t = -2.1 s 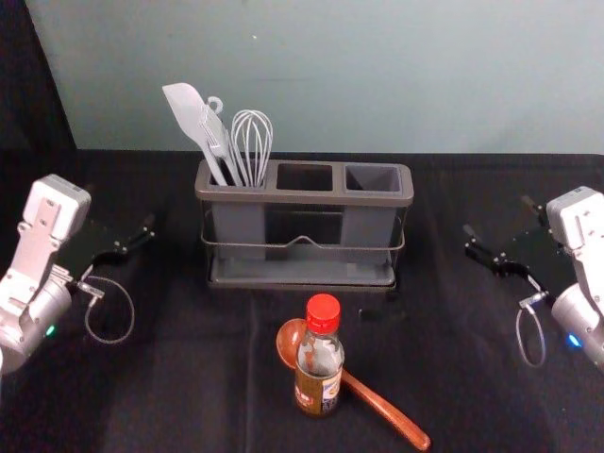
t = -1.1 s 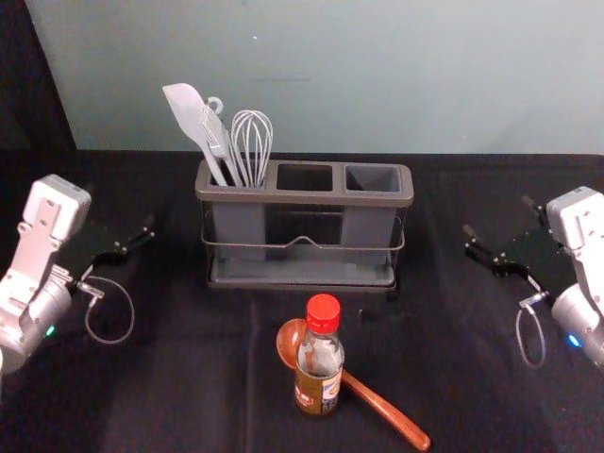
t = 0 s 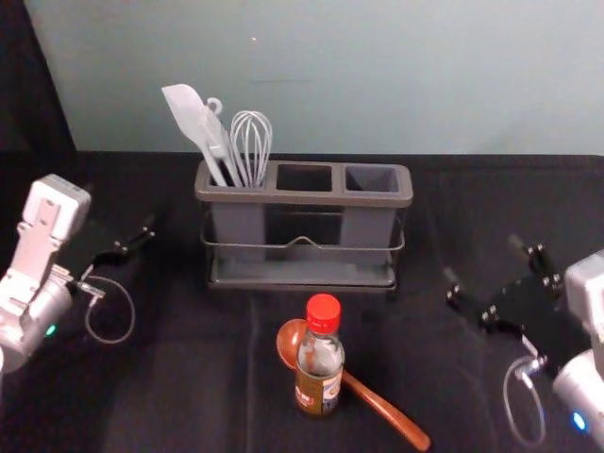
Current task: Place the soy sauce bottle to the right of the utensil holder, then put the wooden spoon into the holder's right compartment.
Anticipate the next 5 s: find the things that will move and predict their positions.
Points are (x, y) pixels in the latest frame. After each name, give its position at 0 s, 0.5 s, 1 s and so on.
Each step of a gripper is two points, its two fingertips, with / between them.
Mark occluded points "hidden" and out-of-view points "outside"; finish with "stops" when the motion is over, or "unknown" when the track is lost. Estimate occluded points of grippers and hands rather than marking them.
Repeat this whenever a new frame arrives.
soy sauce bottle with red cap: (320, 359) (320, 359) (320, 359) (320, 359) (320, 359) (323, 354) (342, 333) (382, 296) (422, 258) (442, 233) (436, 230)
robot's right gripper: (452, 275)/(513, 242) (399, 317)/(461, 278) (338, 347)/(397, 298) (303, 340)/(361, 291) (286, 328)/(333, 287) (300, 321)/(322, 301) (339, 291)/(363, 272) (447, 253)/(471, 241) (451, 210)/(473, 199) (440, 186)/(461, 177) (437, 185)/(458, 177)

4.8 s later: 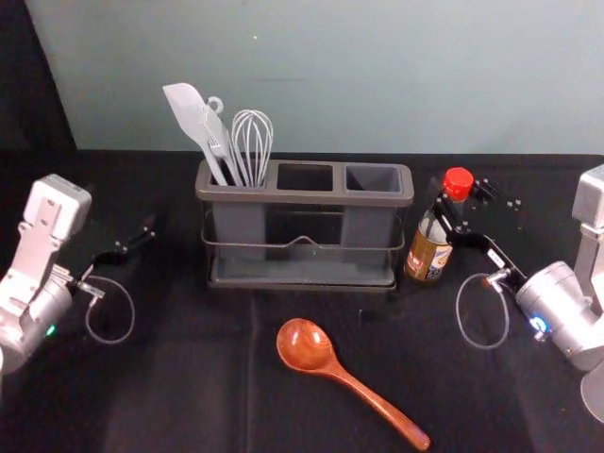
robot's right gripper: (438, 184)/(459, 176) (433, 187)/(454, 178) (429, 173)/(476, 151) (408, 168)/(469, 133) (324, 279)/(380, 236) (302, 327)/(354, 284) (304, 327)/(355, 285) (305, 341)/(352, 301) (295, 362)/(341, 323) (287, 373)/(331, 334) (283, 371)/(328, 330)

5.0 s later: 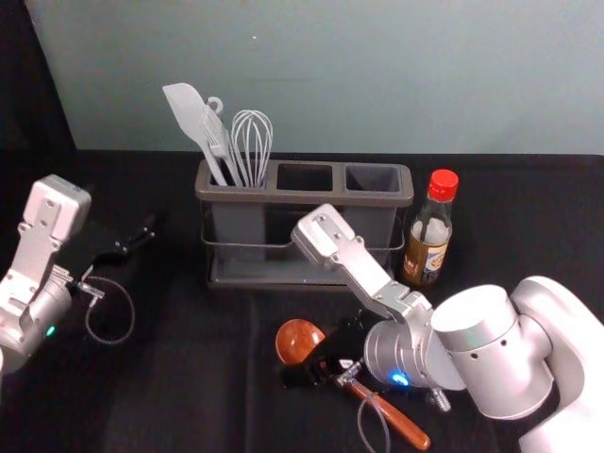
wooden spoon: (344, 378) (344, 378) (343, 379) (356, 367) (383, 330) (413, 273) (440, 234) (443, 232) (442, 229) (405, 159) (376, 109)
robot's right gripper: (283, 371)/(328, 330) (283, 370)/(327, 329) (281, 372)/(322, 331) (294, 356)/(332, 320) (323, 310)/(366, 274) (353, 241)/(405, 206) (390, 196)/(450, 161) (392, 196)/(452, 161) (391, 196)/(451, 162) (357, 130)/(414, 91) (320, 65)/(372, 24)

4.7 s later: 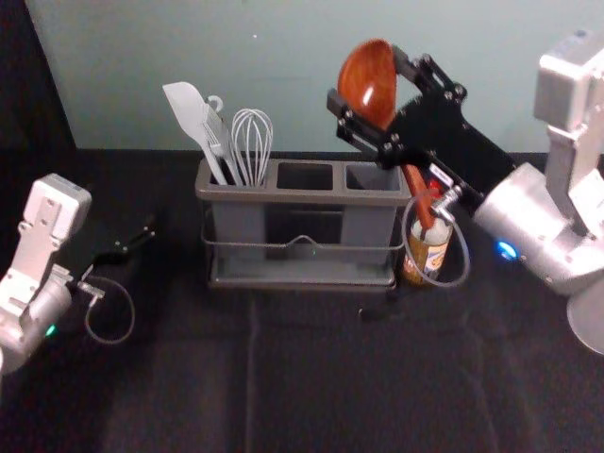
wooden spoon: (386, 125) (370, 99) (358, 79) (366, 81) (364, 117) (373, 143) (364, 157) (355, 170) (360, 184) stops
robot's right gripper: (337, 100)/(391, 59) (316, 51)/(367, 12) (319, 47)/(370, 16) (333, 47)/(386, 19) (333, 82)/(383, 56) (345, 104)/(393, 81) (337, 113)/(385, 90) (335, 115)/(392, 88) (340, 93)/(400, 65) (406, 12)/outside (513, 4)/outside

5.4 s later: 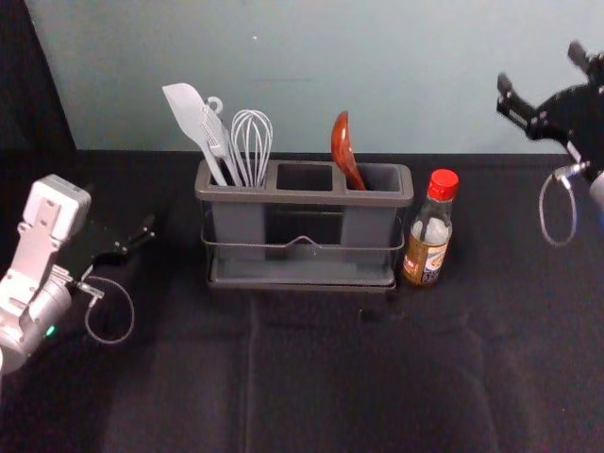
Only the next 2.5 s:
robot's right gripper: (507, 81)/(577, 49) (507, 148)/(569, 126) (484, 179)/(542, 159) (479, 175)/(536, 155) stops

